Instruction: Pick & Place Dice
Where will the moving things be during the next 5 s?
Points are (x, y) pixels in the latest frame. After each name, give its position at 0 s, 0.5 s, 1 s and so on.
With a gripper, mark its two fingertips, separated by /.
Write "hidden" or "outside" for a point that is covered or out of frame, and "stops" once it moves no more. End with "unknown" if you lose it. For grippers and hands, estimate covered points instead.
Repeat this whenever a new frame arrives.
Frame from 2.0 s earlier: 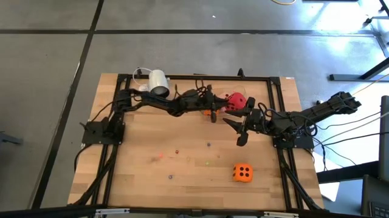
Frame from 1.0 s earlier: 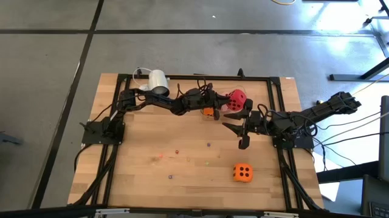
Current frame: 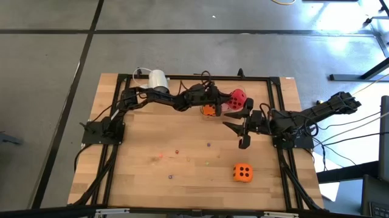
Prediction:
robot's left gripper: (231, 96)/(231, 97) (233, 99)/(233, 99) (234, 101)/(234, 103) (235, 100)/(235, 104) (228, 107)/(228, 110) (227, 123)/(226, 126) (197, 119)/(196, 121) (168, 123)/(168, 126) (166, 127)/(165, 129) stops
robot's right gripper: (223, 122)/(224, 115) (223, 125)/(224, 117) (223, 125)/(224, 117) (223, 125)/(224, 117) (223, 125)/(223, 117) (236, 125)/(238, 117) (248, 123)/(249, 115) (271, 130)/(268, 122) (267, 142)/(263, 136) (256, 153)/(255, 147) (247, 166)/(247, 161)

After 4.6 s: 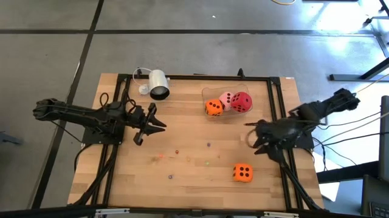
large orange die: (243, 173) (243, 173) (243, 173) (243, 173) (243, 173) (243, 176) (241, 179) (237, 182) (229, 164) (220, 134) (211, 103)
robot's right gripper: (255, 154)/(254, 148) (246, 167)/(245, 161) (242, 167)/(240, 159) (242, 167)/(240, 158) (244, 170)/(242, 162) (243, 173)/(241, 166) (241, 179)/(239, 172) (237, 180)/(236, 176) (224, 169)/(223, 164) (213, 125)/(215, 121) (212, 100)/(214, 96)

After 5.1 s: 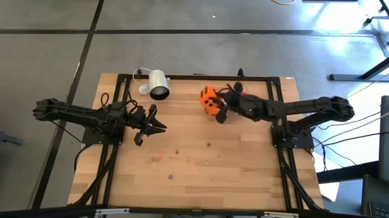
large orange die: (210, 97) (209, 90) (212, 89) stops
robot's right gripper: (212, 97)/(214, 94) (208, 88)/(210, 85) (211, 90)/(213, 88) (214, 91)/(216, 88) (213, 92)/(216, 86) (210, 97)/(214, 90) (210, 98)/(214, 90) (207, 102)/(210, 94) (200, 115)/(200, 106) (204, 144)/(201, 135) (205, 156)/(204, 148)

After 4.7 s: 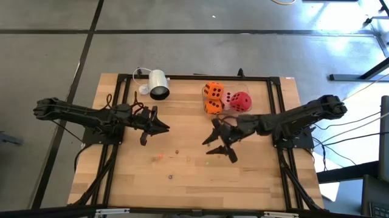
robot's right gripper: (206, 153)/(203, 144) (206, 157)/(205, 150) (207, 149)/(207, 142) (208, 145)/(209, 138) (207, 142)/(209, 135) (208, 143)/(209, 138) (207, 150)/(209, 144) (208, 150)/(208, 148) (208, 147)/(208, 145) (223, 110)/(224, 109) (224, 102)/(226, 100)

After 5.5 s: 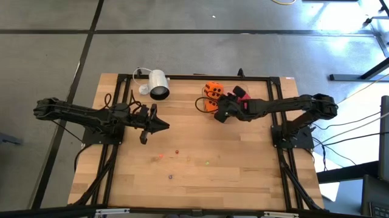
robot's right gripper: (220, 101)/(223, 97) (219, 102)/(223, 97) (218, 105)/(221, 100) (217, 105)/(221, 100) (218, 104)/(222, 100) (215, 103)/(219, 98) (223, 106)/(226, 101) (228, 104)/(231, 98) (233, 103)/(235, 98) (221, 104)/(224, 99) (198, 130)/(198, 124)

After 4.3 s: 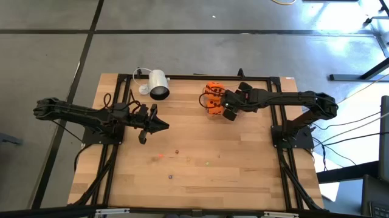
robot's right gripper: (230, 102)/(234, 97) (201, 116)/(203, 111) (201, 154)/(199, 147) (203, 173)/(201, 167) (207, 165)/(206, 159) (208, 166)/(207, 160) (208, 166)/(207, 160) (207, 165)/(207, 163) (206, 162)/(206, 159) (210, 139)/(211, 136) (214, 111)/(216, 108)

